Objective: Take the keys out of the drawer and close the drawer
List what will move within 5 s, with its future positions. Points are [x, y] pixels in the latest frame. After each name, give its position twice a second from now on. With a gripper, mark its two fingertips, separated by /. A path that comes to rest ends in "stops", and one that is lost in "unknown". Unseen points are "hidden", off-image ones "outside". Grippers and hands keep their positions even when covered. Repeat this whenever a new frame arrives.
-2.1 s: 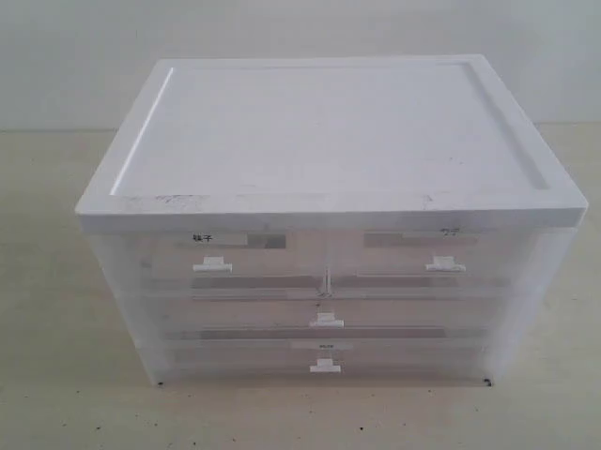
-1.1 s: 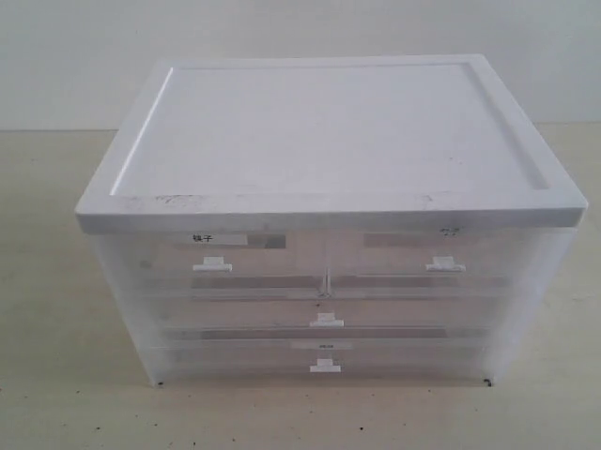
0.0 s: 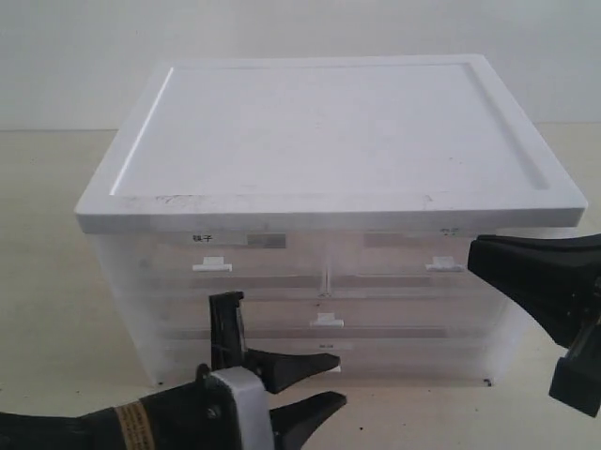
white plastic drawer cabinet: [329, 214] [329, 214] [329, 211] [326, 204] stops
wide translucent drawer: [327, 298] [327, 298] [327, 294] [325, 286] [325, 286] [325, 286] [325, 286] [325, 286] [325, 286] [325, 285] [325, 281]
robot's left gripper: [341, 354]/[349, 392] [346, 322]/[350, 356] [338, 302]/[339, 331] [332, 306]/[332, 311] [353, 353]/[352, 358] [312, 293]/[313, 334] [317, 302]/[317, 309] [319, 316]/[319, 321] [328, 316]/[328, 321] [328, 290]/[329, 317] [326, 286]/[326, 309]
robot's right gripper: [466, 252]/[466, 252] [466, 253]/[466, 253] [466, 254]/[466, 254] [474, 254]/[474, 254] [477, 254]/[477, 254] stops

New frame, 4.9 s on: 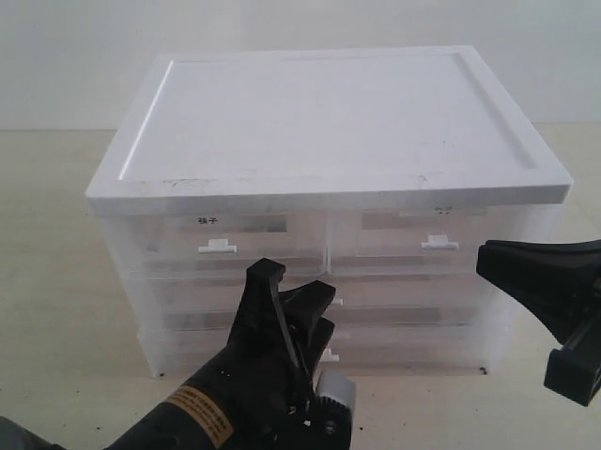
white plastic drawer cabinet: [326, 202] [325, 200] [325, 199] [325, 197] [323, 191] [323, 190] [323, 189] [324, 189] [327, 191] stops
wide translucent drawer: [325, 281] [324, 278] [324, 278] [324, 276] [322, 270] [321, 269] [321, 267] [326, 283] [333, 312] [343, 343] [347, 358]
keys with blue fob: hidden hidden hidden hidden hidden hidden hidden [290, 250] [295, 277] [299, 311] [301, 328]
robot's left gripper: [327, 281]/[328, 317] [318, 296]/[318, 301] [340, 329]/[340, 334] [296, 347]/[296, 351] [336, 326]/[336, 331] [310, 265]/[317, 309] [317, 281]/[317, 286] [326, 307]/[326, 312] [339, 352]/[339, 357] [359, 426]/[358, 431] [378, 426]/outside

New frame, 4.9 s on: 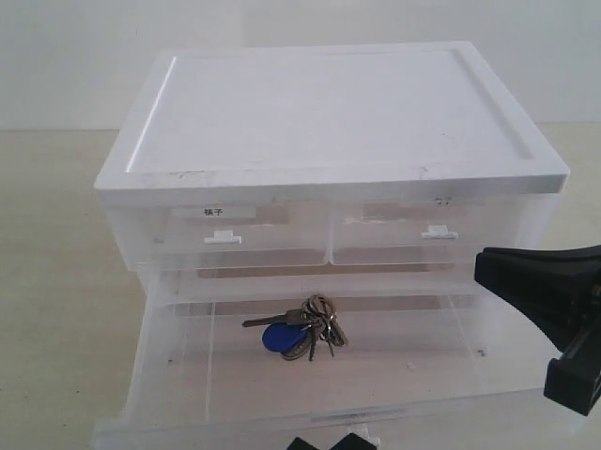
robot's left gripper: [368, 435]/[366, 448] outside [369, 257]/[404, 317] [104, 46]/[146, 90] outside outside outside outside/[1, 232] outside outside outside

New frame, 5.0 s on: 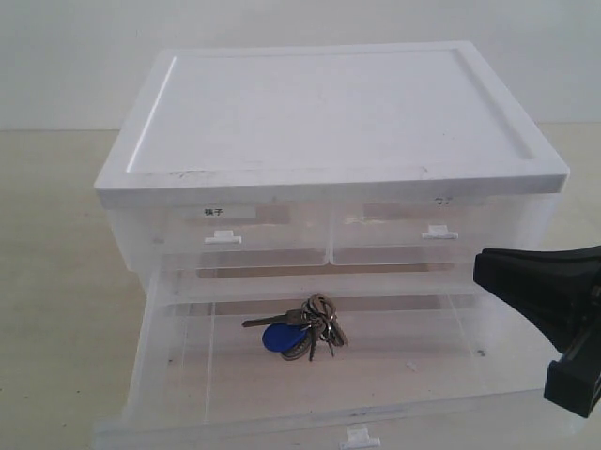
robot's right gripper: [475, 264]/[475, 264] [475, 264]/[475, 264] [475, 264]/[475, 264] [475, 264]/[475, 264] [475, 264]/[475, 264] [498, 187]/[498, 187] [461, 140]/[461, 140] [408, 35]/[408, 35] outside [460, 231]/[487, 209] [290, 326]/[328, 283]

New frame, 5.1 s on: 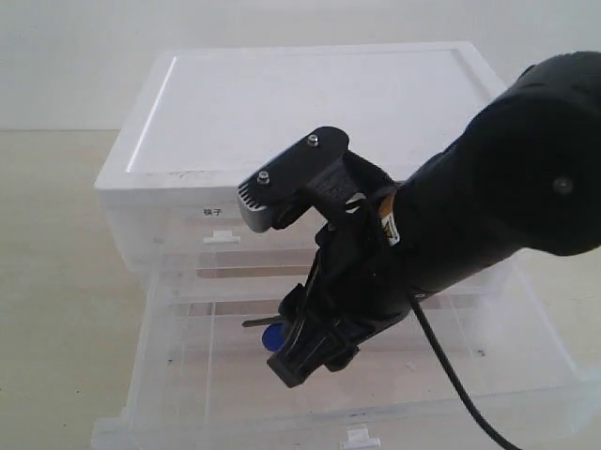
keys with blue fob: [301, 328] [301, 328] [300, 325] [300, 325] [300, 325] [301, 324] [303, 324] [305, 326] [310, 335] [329, 371] [335, 383]
robot's right gripper: [284, 346]/[330, 296] [266, 352]/[317, 312] [284, 359]/[339, 318] [300, 385]/[368, 349] [255, 364]/[320, 338] [272, 363]/[330, 341] [327, 355]/[328, 355] [297, 352]/[297, 352] [289, 307]/[289, 307] [300, 356]/[300, 356] [307, 340]/[382, 304]

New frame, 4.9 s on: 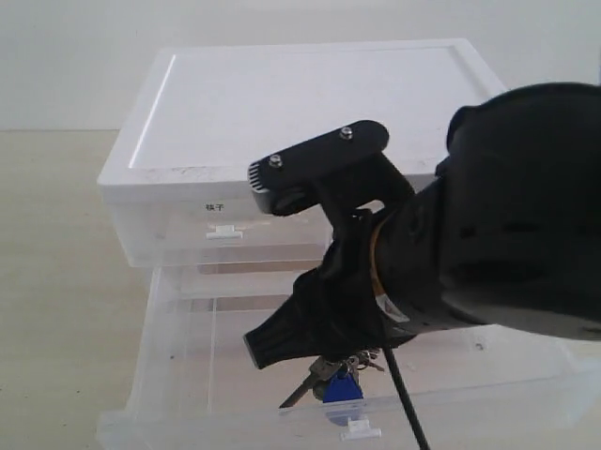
wide translucent drawer: [348, 352] [348, 352] [348, 352] [348, 352] [348, 352] [348, 352] [348, 351] [345, 348] [339, 342] stops
keys with blue fob: [335, 383] [335, 383] [335, 375] hidden hidden hidden hidden hidden hidden hidden [265, 446]
robot's right gripper: [307, 320]/[351, 297] [299, 377]/[376, 346] [327, 366]/[335, 362] [327, 266]/[336, 262] [251, 294]/[262, 286] outside outside outside outside/[277, 432] outside/[282, 439] outside/[247, 446]

